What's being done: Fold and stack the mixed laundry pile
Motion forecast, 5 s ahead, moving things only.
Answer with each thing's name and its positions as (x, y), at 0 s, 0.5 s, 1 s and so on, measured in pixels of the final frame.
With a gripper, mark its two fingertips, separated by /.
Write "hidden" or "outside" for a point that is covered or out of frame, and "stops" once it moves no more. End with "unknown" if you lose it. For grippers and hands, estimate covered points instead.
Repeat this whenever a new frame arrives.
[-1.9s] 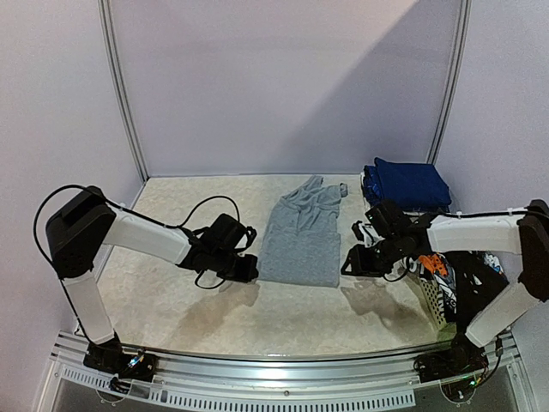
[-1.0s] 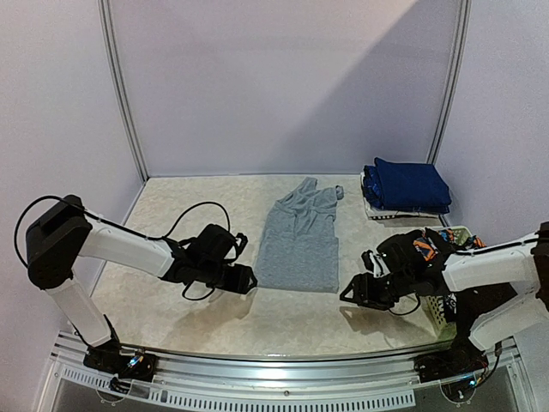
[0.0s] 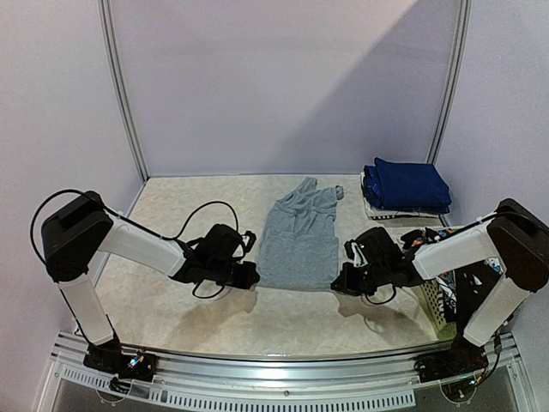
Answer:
grey tank top: (301, 241) (313, 259) (317, 268) (317, 269) (317, 269) (316, 268) (315, 268) (314, 256) (312, 245) (312, 239) (311, 234)
robot's left gripper: (257, 279)/(259, 280) (271, 307)/(271, 307) (269, 314)/(279, 317) (269, 313)/(280, 315) (273, 314)/(277, 315) (277, 327)/(277, 327) (277, 320)/(277, 320) (270, 276)/(270, 277) (271, 231)/(271, 231) (274, 201)/(274, 201) (279, 192)/(279, 192)
robot's right gripper: (333, 287)/(333, 287) (359, 311)/(359, 311) (361, 322)/(375, 325) (354, 321)/(363, 324) (355, 326)/(359, 327) (360, 331)/(360, 331) (362, 318)/(362, 318) (363, 280)/(363, 280) (365, 244)/(365, 244) (359, 216)/(359, 216) (352, 208)/(352, 208)

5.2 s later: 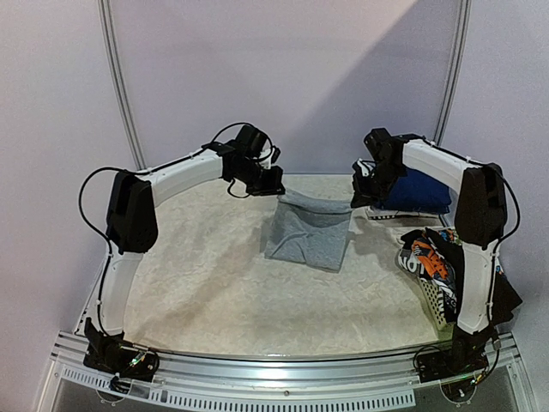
robot's left gripper: (282, 192)/(282, 192) (282, 199)/(283, 199) (259, 195)/(273, 189) (252, 200)/(264, 198) (272, 229)/(282, 229) (273, 238)/(283, 238) (264, 248)/(276, 249) (265, 239)/(276, 241) (301, 205)/(310, 206) (293, 207)/(300, 204) (281, 204)/(287, 199)
robot's right gripper: (353, 206)/(353, 206) (348, 211)/(349, 211) (338, 189)/(352, 195) (315, 190)/(327, 192) (305, 221)/(309, 221) (308, 210)/(312, 210) (310, 189)/(316, 189) (310, 183)/(321, 183) (323, 199)/(326, 199) (330, 208)/(333, 209) (327, 203)/(332, 205)

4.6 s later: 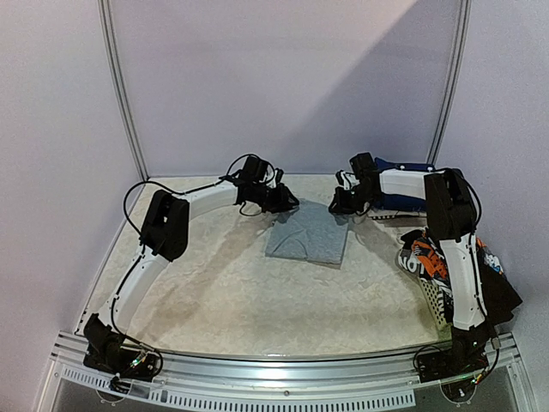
grey tank top: (309, 232) (309, 230) (309, 230) (309, 230) (309, 230) (308, 232) (307, 238) (306, 242) stops
robot's left gripper: (291, 206)/(297, 203) (280, 206)/(286, 201) (263, 196)/(273, 191) (260, 245)/(272, 244) (261, 246)/(272, 246) (267, 252)/(271, 252) (264, 256)/(264, 256) (258, 270)/(258, 270) (246, 243)/(264, 250) (280, 218)/(298, 243) (323, 259)/(323, 285)
robot's right gripper: (330, 209)/(334, 210) (325, 201)/(332, 203) (319, 204)/(332, 206) (337, 260)/(352, 264) (333, 259)/(343, 262) (336, 263)/(337, 264) (343, 267)/(343, 267) (342, 276)/(345, 277) (338, 246)/(350, 248) (350, 222)/(374, 230) (373, 223)/(396, 235)

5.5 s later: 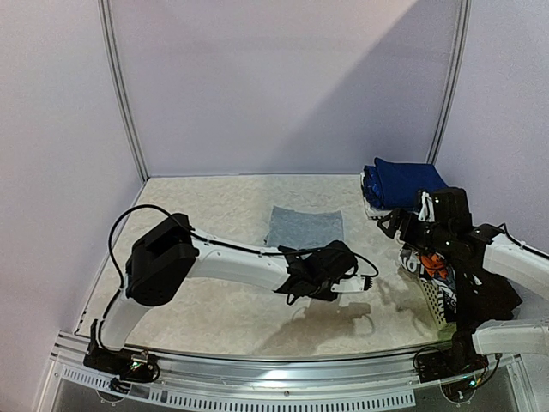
grey tank top: (305, 245) (305, 245) (303, 245) (302, 245) (302, 245) (302, 245) (303, 245) (303, 245) (304, 248) (313, 247) (333, 237)
robot's left gripper: (334, 267)/(332, 285) (334, 272)/(333, 276) (328, 272)/(328, 273) (324, 263)/(324, 263) (324, 255)/(324, 255) (324, 252)/(324, 253) (323, 242)/(323, 243) (319, 251)/(319, 251) (310, 253)/(324, 291) (264, 250)/(286, 281) (226, 252)/(253, 274)
robot's right gripper: (379, 222)/(402, 236) (379, 223)/(403, 237) (360, 215)/(382, 229) (337, 223)/(356, 240) (328, 231)/(345, 251) (323, 227)/(338, 248) (322, 225)/(335, 246) (327, 232)/(334, 242) (328, 232)/(329, 233) (339, 230)/(340, 230) (352, 210)/(353, 210)

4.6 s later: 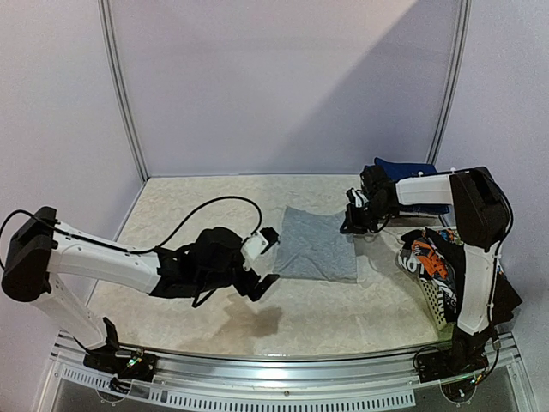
grey tank top: (316, 247) (338, 234) (353, 218) (367, 202) (377, 184) (392, 170) (399, 178) (397, 180) stops
robot's left gripper: (253, 248)/(278, 277) (222, 253)/(250, 274) (221, 255)/(248, 275) (221, 258)/(249, 277) (222, 259)/(249, 278) (223, 261)/(250, 280) (225, 263)/(251, 282) (229, 263)/(255, 283) (234, 264)/(259, 283) (252, 253)/(276, 270) (256, 256)/(280, 272)
robot's right gripper: (342, 230)/(343, 231) (354, 207)/(355, 207) (365, 191)/(366, 191) (373, 169)/(374, 169) (387, 149)/(388, 149) (410, 134)/(411, 134) (418, 157)/(419, 157) (418, 157)/(426, 159) (405, 155)/(422, 161) (396, 162)/(423, 169) (359, 184)/(385, 185)

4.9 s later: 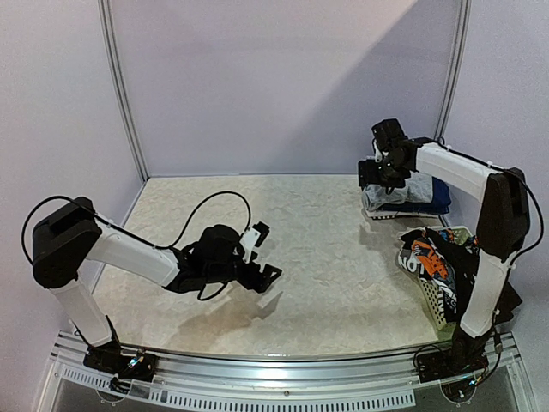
grey tank top: (395, 182) (395, 183) (395, 183) (289, 182) (238, 206) (260, 247) (272, 265) (266, 261) (252, 252) (246, 248) (246, 248)
robot's left gripper: (256, 256)/(280, 272) (254, 260)/(277, 275) (253, 262)/(276, 277) (232, 252)/(257, 267) (189, 247)/(217, 261) (207, 269)/(231, 281) (248, 265)/(265, 274) (263, 251)/(263, 251) (219, 190)/(219, 190) (187, 217)/(208, 217) (207, 228)/(225, 231)
robot's right gripper: (361, 180)/(387, 181) (372, 196)/(376, 196) (368, 190)/(368, 190) (288, 138)/(288, 138) (322, 213)/(328, 212) (321, 230)/(341, 226) (291, 270)/(308, 261) (307, 273)/(324, 264) (301, 271)/(317, 261) (266, 260)/(281, 254) (262, 265)/(278, 260)

